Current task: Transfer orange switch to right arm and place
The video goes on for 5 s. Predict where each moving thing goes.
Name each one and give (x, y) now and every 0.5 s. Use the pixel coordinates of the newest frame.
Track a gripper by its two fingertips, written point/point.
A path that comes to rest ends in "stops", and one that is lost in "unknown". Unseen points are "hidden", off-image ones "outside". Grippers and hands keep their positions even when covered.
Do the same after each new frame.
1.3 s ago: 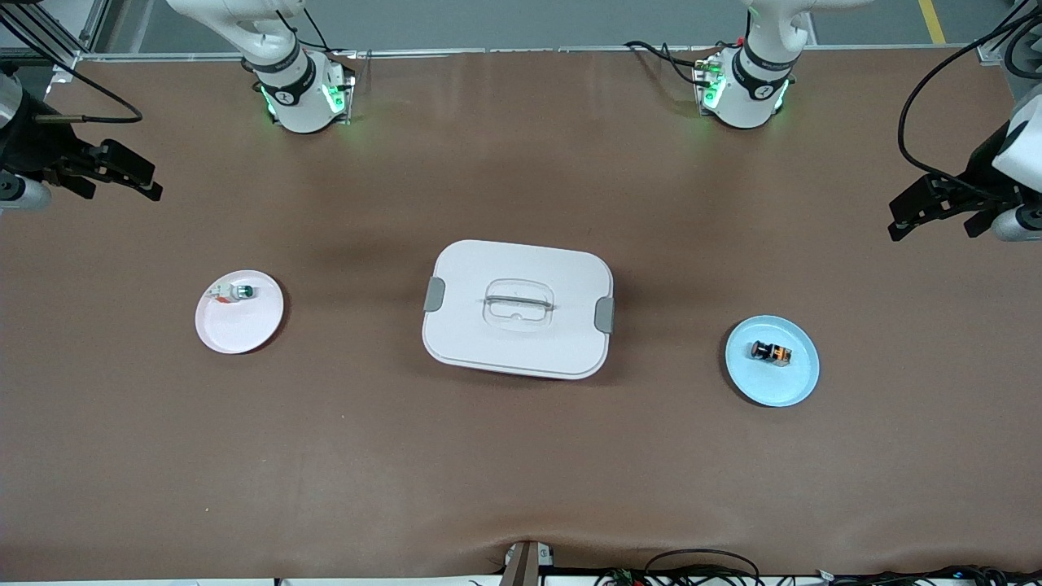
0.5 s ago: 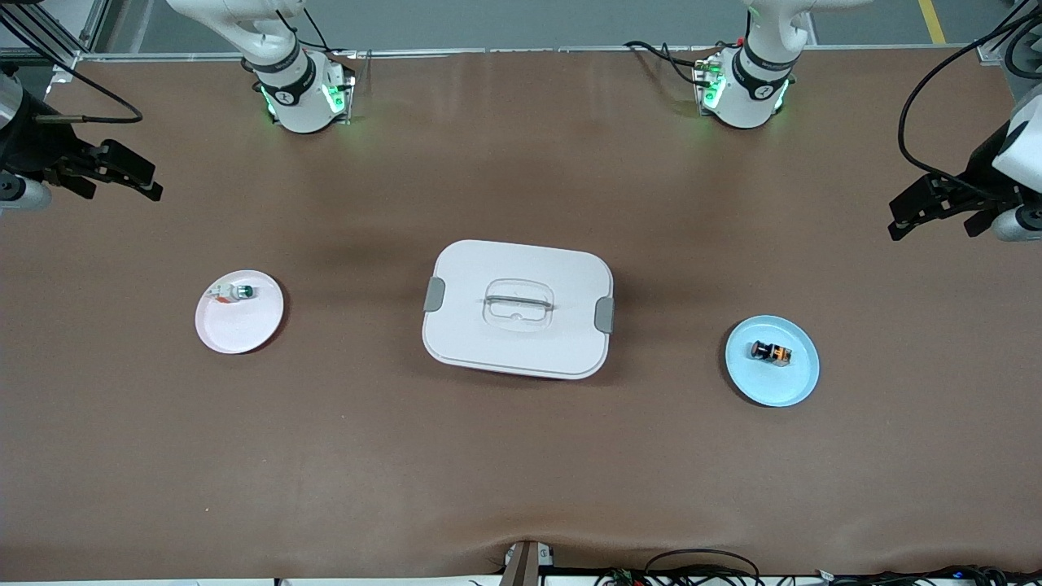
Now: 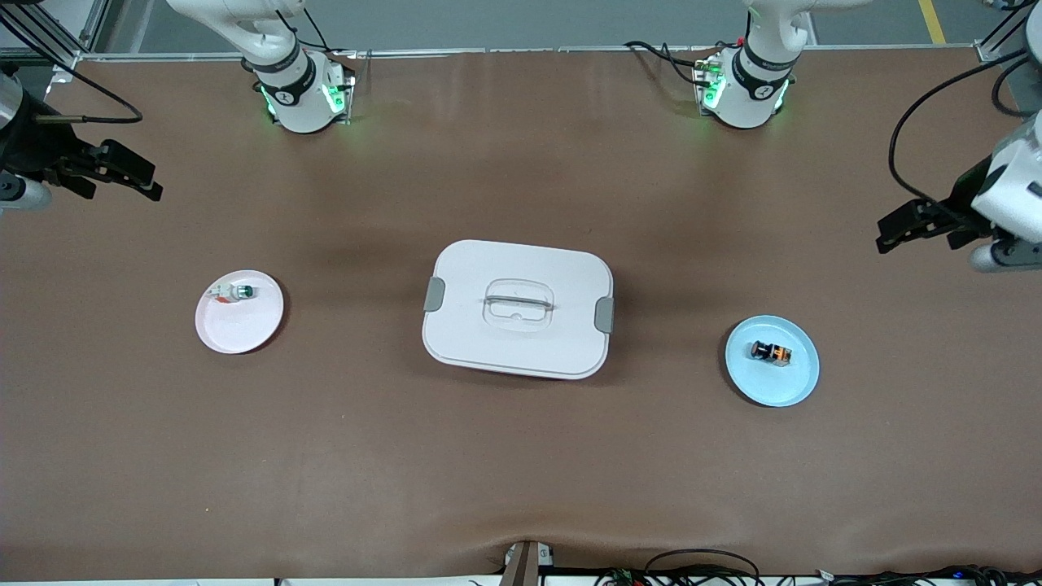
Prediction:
robot's left gripper: (881, 248)/(946, 244) (846, 287)/(906, 286) (817, 320)/(871, 325) (790, 336)/(840, 345) (768, 346)/(814, 358) (759, 344)/(803, 357) (753, 350)/(796, 364) (751, 351)/(793, 364) (754, 351)/(785, 362) (756, 352)/(787, 362) (770, 345)/(804, 355)

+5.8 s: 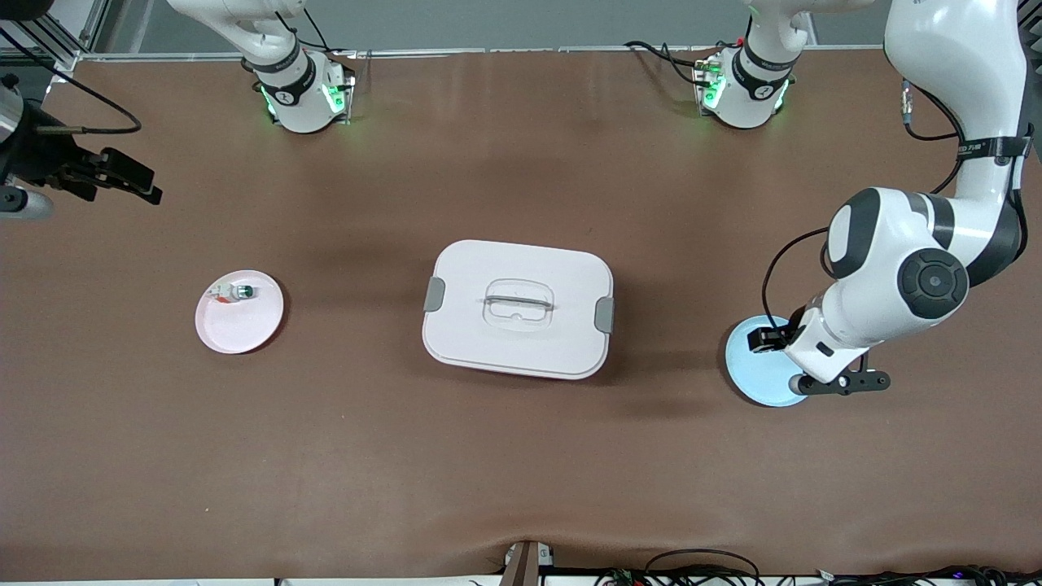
orange and black switch: (762, 342) (728, 338) (695, 333) (652, 320) (605, 303) (558, 285) (530, 275) (505, 266) (479, 257) stops
robot's left gripper: (757, 347)/(795, 344) (736, 356)/(768, 339) (699, 350)/(723, 323) (656, 334)/(668, 296) (607, 330)/(609, 288) (553, 315)/(557, 275) (509, 304)/(513, 266) (474, 286)/(478, 249) stops
robot's right gripper: (97, 195)/(157, 198) (123, 228)/(179, 231) (126, 227)/(181, 229) (138, 247)/(188, 251) (184, 254)/(225, 255) (281, 258)/(310, 246) (356, 252)/(379, 228) (408, 252)/(432, 223) (425, 264)/(453, 238) (448, 259)/(476, 233) (457, 261)/(486, 235)

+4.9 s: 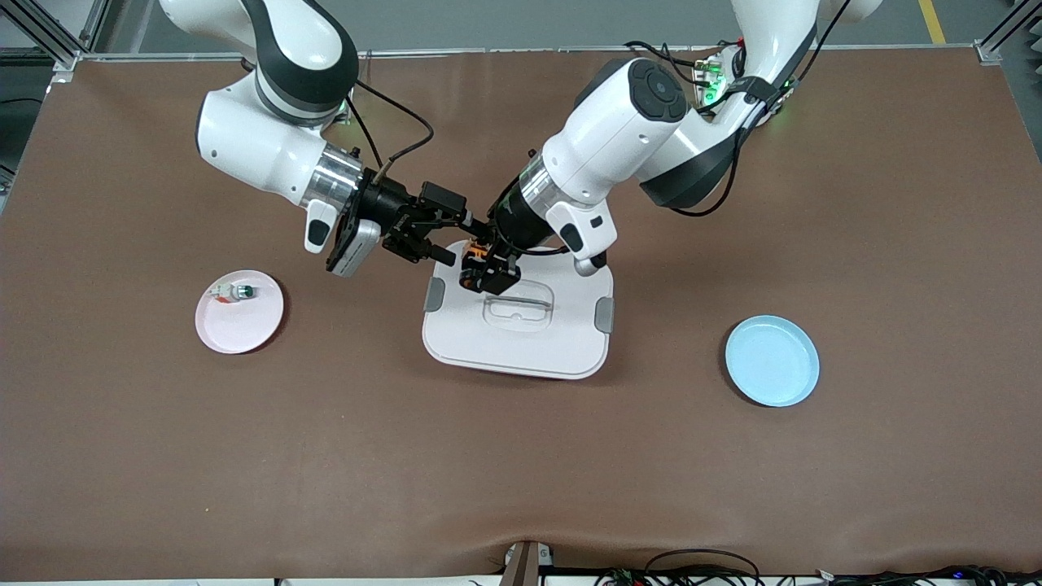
orange and black switch: (475, 256) (477, 256) (476, 256) (475, 256) (475, 257) (438, 281) (363, 301) (291, 308) (247, 312) stops
robot's left gripper: (473, 287)/(476, 250) (474, 289)/(478, 251) (473, 288)/(477, 250) (473, 288)/(477, 251) (474, 291)/(478, 246) (480, 298)/(484, 247) (503, 315)/(504, 264) (536, 330)/(536, 280) (580, 341)/(587, 295) (614, 336)/(637, 299) (642, 336)/(677, 310)
robot's right gripper: (456, 259)/(485, 233) (457, 265)/(487, 238) (462, 274)/(491, 250) (476, 270)/(490, 258) (477, 270)/(491, 258) (449, 277)/(465, 264) (357, 300)/(374, 284) (271, 317)/(284, 298) (229, 324)/(238, 306) stops

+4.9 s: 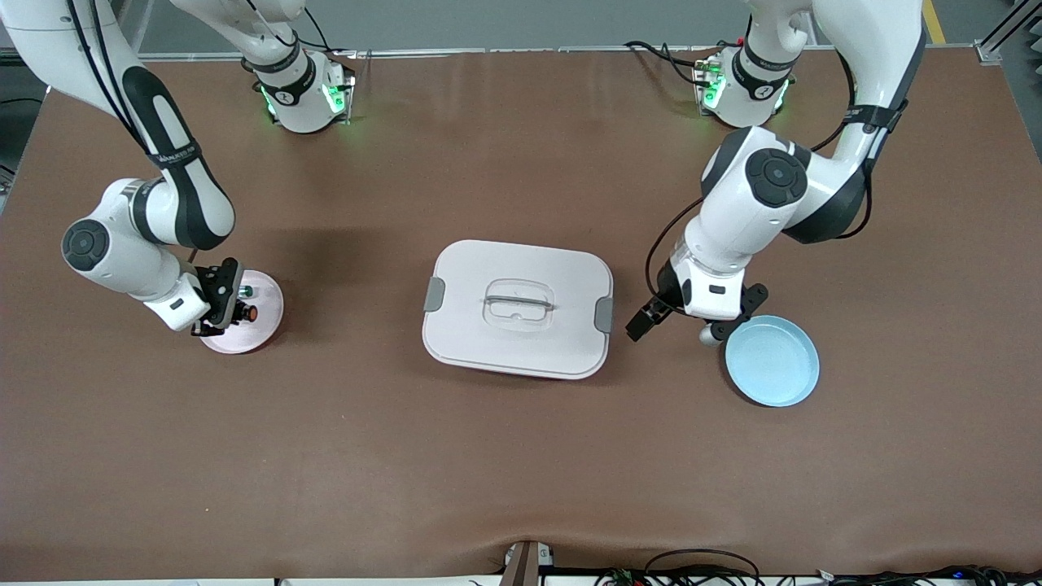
robot's left gripper: (634, 336)/(666, 307) (674, 332)/(714, 313) (723, 327)/(769, 316) (768, 328)/(818, 326) (814, 310)/(867, 306) (848, 288)/(907, 282) (863, 283)/(924, 276) (866, 278)/(927, 272) (866, 271)/(929, 265) (868, 267)/(930, 260) (873, 244)/(936, 237)
robot's right gripper: (232, 322)/(237, 305) (225, 323)/(230, 306) (229, 327)/(234, 310) (239, 328)/(243, 311) (241, 332)/(247, 308) (236, 330)/(247, 290) (200, 312)/(223, 273) (169, 303)/(200, 267) (178, 264)/(219, 238) (178, 226)/(228, 212) (136, 203)/(189, 201)

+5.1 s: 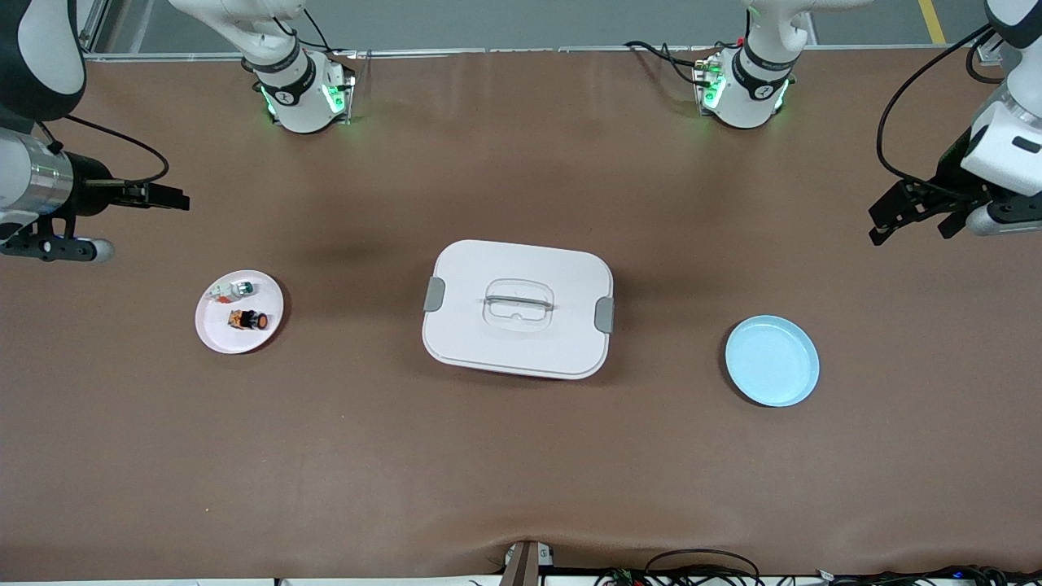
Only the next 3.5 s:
robot's left gripper: (875, 241)/(939, 235) (884, 214)/(949, 207) stops
robot's right gripper: (132, 200)/(186, 203) (124, 204)/(179, 211) (120, 204)/(176, 210) (108, 185)/(167, 190) (95, 202)/(155, 196) stops

